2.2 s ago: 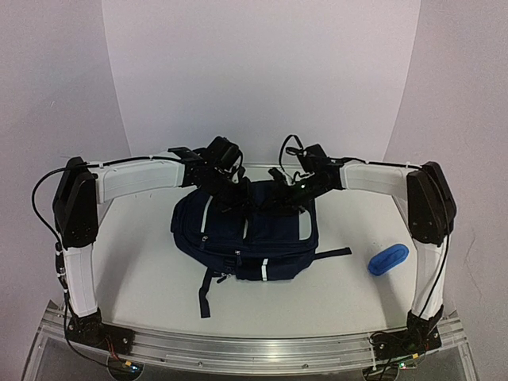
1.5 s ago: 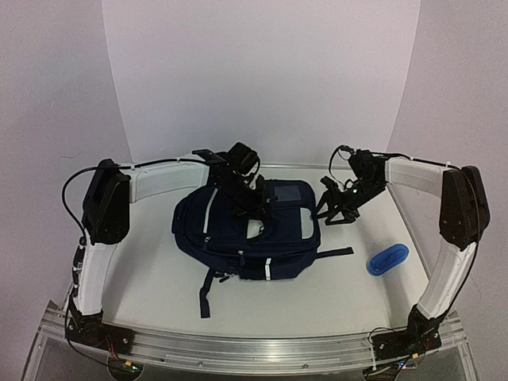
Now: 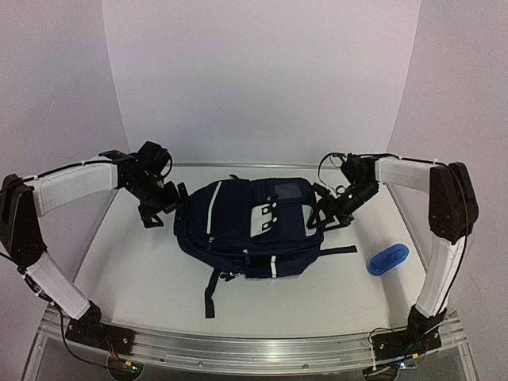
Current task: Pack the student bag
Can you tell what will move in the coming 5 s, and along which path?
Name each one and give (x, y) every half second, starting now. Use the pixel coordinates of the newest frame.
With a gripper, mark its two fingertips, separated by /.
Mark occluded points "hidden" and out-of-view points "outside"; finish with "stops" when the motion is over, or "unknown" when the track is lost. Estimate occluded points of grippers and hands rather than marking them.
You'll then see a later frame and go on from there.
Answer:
navy backpack: (250, 227) (252, 224) (257, 217) (266, 204) stops
blue oblong case: (388, 260) (388, 260) (388, 260) (388, 260) (388, 260) (387, 259) (386, 259) (369, 236) (330, 200) (308, 189) (302, 193)
left gripper: (189, 206)/(164, 225) (196, 220)/(175, 236) (206, 226)/(189, 242) (222, 212)/(202, 233) (226, 202)/(206, 225) (228, 195)/(207, 220) (228, 193)/(206, 219) (245, 184)/(222, 206) (274, 177)/(251, 193) (281, 183)/(261, 201) (280, 183)/(263, 204)
right gripper: (307, 227)/(321, 231) (306, 225)/(320, 231) (314, 217)/(328, 222) (345, 200)/(358, 201) (381, 234)/(388, 241) (387, 250)/(398, 263) (383, 253)/(395, 267) (367, 229)/(373, 245) (332, 193)/(332, 210) (312, 182)/(310, 200) (306, 186)/(303, 203)

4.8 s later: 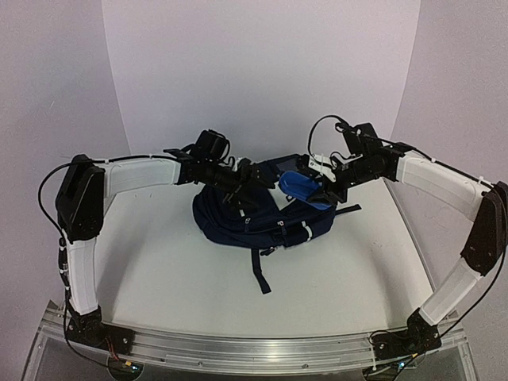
navy backpack: (266, 204) (266, 204) (266, 204) (266, 204) (266, 204) (265, 203) (269, 200) (277, 194) (283, 189) stops
blue oblong case: (306, 190) (297, 196) (293, 193) (280, 196) (257, 183) (237, 170) (229, 160) (232, 147) (239, 138) (249, 138) (259, 139)
left gripper: (275, 187)/(259, 208) (285, 178)/(268, 200) (286, 181)/(273, 198) (274, 187)/(264, 201) (252, 176)/(242, 189) (233, 164)/(223, 178) (226, 154)/(216, 169) (228, 142)/(219, 157) (234, 132)/(225, 148) (245, 132)/(235, 147) (255, 131)/(245, 146)
right gripper: (310, 183)/(306, 200) (303, 189)/(299, 206) (297, 183)/(293, 203) (303, 184)/(299, 206) (301, 211)/(303, 230) (294, 225)/(298, 238) (292, 210)/(295, 219) (296, 178)/(301, 185) (299, 151)/(305, 158) (299, 150)/(304, 156) (299, 148)/(304, 153)

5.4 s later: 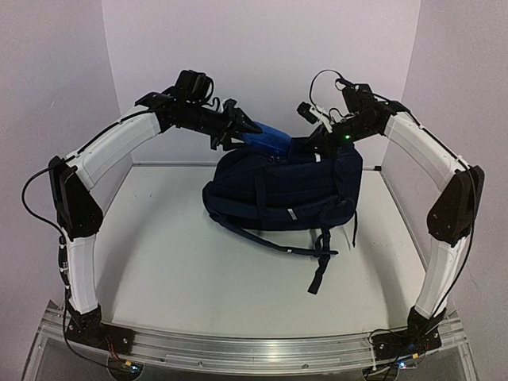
navy backpack: (285, 187) (287, 187) (288, 187) (289, 189) (288, 188) (287, 187) (287, 187) (287, 189) (288, 191) (289, 194) (285, 202)
blue oblong case: (266, 139) (266, 143) (266, 147) (272, 152) (279, 155) (278, 155) (281, 156) (288, 159) (295, 163) (302, 168) (298, 189)
left gripper: (263, 130)/(252, 145) (260, 134)/(249, 149) (258, 138)/(247, 153) (266, 144)/(256, 161) (275, 145)/(263, 165) (261, 149)/(248, 167) (259, 151)/(251, 164) (268, 153)/(262, 163) (276, 156)/(271, 164) (284, 158)/(280, 166) (279, 167)/(273, 176)
right gripper: (299, 147)/(304, 152) (323, 146)/(329, 150) (348, 146)/(353, 149) (347, 151)/(354, 158) (344, 153)/(353, 162) (341, 152)/(352, 161) (341, 152)/(352, 161) (342, 151)/(353, 162) (345, 149)/(354, 163) (346, 148)/(355, 165) (340, 164)/(352, 180)

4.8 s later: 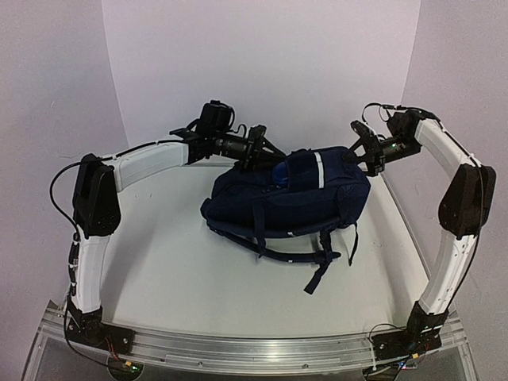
navy backpack: (287, 195) (281, 219) (274, 224) (267, 212) stops
blue oblong case: (298, 172) (300, 231) (298, 256) (292, 247) (293, 247) (294, 247) hidden hidden hidden hidden hidden
left gripper: (287, 156)/(281, 163) (261, 195)/(254, 208) (239, 207)/(229, 223) (223, 197)/(212, 212) (249, 219)/(241, 233) (275, 240)/(270, 253) (292, 246)/(286, 261) (296, 246)/(288, 265) (299, 243)/(289, 262) (272, 216)/(258, 231) (244, 189)/(226, 200)
right gripper: (342, 156)/(353, 172) (336, 182)/(349, 199) (329, 194)/(343, 209) (324, 195)/(337, 205) (322, 205)/(337, 214) (320, 215)/(337, 223) (319, 218)/(336, 226) (317, 220)/(335, 228) (316, 222)/(335, 228) (317, 226)/(335, 233) (318, 230)/(335, 238)

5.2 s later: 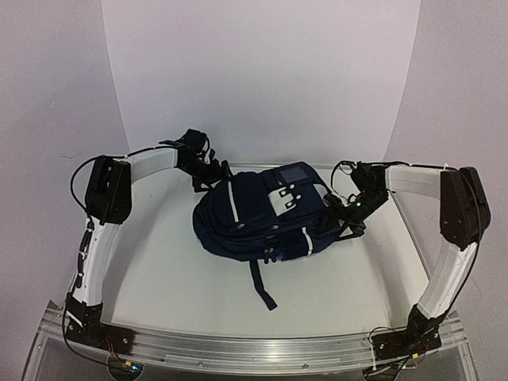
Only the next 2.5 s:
navy backpack: (266, 214) (258, 221) (253, 224) stops
left gripper: (235, 180)/(216, 190) (220, 217)/(203, 231) (224, 213)/(201, 230) (219, 201)/(194, 219) (200, 193)/(175, 210) (167, 180)/(138, 195)
right gripper: (318, 232)/(335, 240) (310, 202)/(323, 209) (312, 196)/(327, 204) (314, 196)/(331, 203) (324, 191)/(342, 195) (367, 175)/(384, 182)

